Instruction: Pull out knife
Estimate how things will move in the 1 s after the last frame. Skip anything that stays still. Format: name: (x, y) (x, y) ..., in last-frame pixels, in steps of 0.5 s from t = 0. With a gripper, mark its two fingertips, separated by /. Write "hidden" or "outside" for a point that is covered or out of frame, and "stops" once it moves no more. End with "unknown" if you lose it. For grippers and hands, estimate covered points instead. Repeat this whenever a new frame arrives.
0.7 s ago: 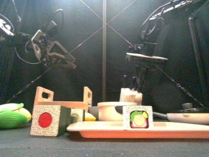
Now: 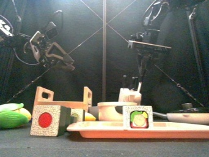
toy knife with black handle: (140, 86) (141, 75) (135, 65)
right gripper: (140, 76)/(143, 77) (143, 65)/(146, 66) (138, 54)/(141, 55)

